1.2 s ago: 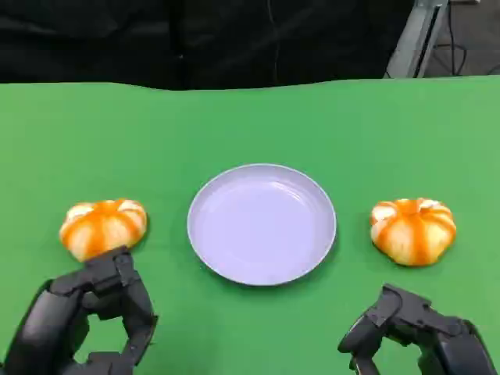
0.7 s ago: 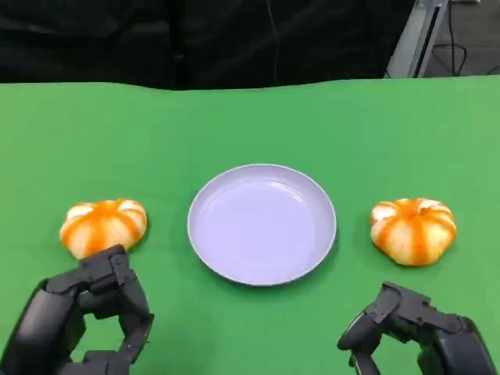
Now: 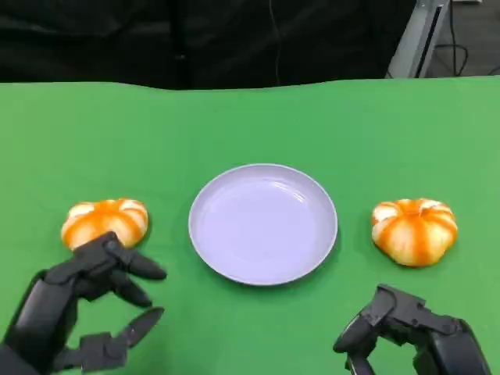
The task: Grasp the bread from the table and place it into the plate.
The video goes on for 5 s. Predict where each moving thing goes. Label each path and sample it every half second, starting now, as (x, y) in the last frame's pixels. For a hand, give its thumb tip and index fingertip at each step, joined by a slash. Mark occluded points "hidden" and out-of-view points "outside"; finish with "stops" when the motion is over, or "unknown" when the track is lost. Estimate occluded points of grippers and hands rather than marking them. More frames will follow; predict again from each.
orange striped bread roll: (104, 230) (104, 230) (104, 230) (129, 209) (154, 189) (180, 168) (248, 187) (270, 238) (266, 242) stops
left robot hand: (162, 309)/(166, 276) (145, 284)/(151, 186) (127, 258)/(134, 177) (147, 236)/(156, 167) (167, 214)/(178, 157) (187, 191)/(200, 147) (256, 209)/(272, 166) (264, 230)/(288, 164) (243, 230)/(268, 153) (192, 249)/(213, 191) (144, 283)/(162, 278)
right robot hand: (350, 356)/(335, 350) (348, 354)/(330, 348) (348, 357)/(332, 351) (348, 358)/(331, 352) (347, 359)/(330, 352) (347, 359)/(329, 353) (344, 363)/(323, 356) (344, 363)/(324, 355) (345, 362)/(326, 355) (348, 358)/(330, 352) (350, 357)/(333, 351)

